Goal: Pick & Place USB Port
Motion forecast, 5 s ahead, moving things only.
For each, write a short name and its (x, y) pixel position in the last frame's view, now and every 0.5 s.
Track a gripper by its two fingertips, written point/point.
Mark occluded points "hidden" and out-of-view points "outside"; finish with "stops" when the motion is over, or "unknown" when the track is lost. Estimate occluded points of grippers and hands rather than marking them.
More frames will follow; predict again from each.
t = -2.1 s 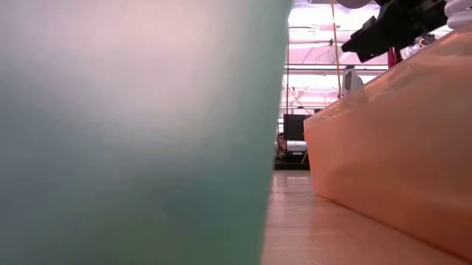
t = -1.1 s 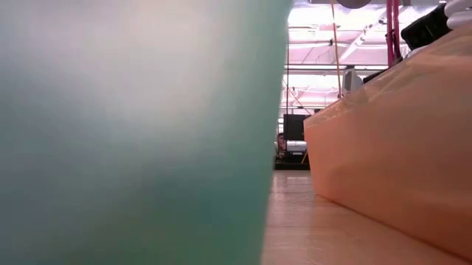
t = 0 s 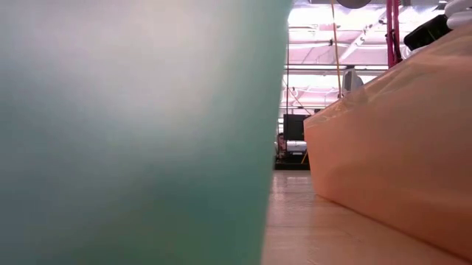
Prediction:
right gripper: (367, 91)/(383, 100) (367, 94)/(383, 104) (364, 77)/(382, 86) (371, 63)/(387, 73) (373, 59)/(389, 69) stops

